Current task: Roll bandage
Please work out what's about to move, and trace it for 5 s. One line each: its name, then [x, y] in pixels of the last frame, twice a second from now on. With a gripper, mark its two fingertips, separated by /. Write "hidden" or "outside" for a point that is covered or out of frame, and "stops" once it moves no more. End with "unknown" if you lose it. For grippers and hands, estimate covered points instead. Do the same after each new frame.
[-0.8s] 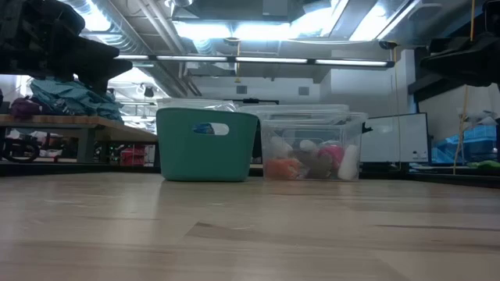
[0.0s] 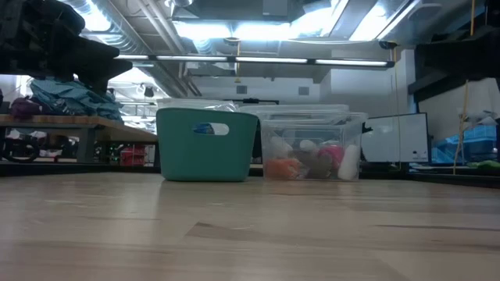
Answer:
robot's right gripper: [427, 46]/[423, 46] outside [475, 23]/[468, 23] [413, 67]/[410, 66] [406, 77]/[404, 77] [408, 57]/[406, 57] [394, 69]/[394, 69] stops

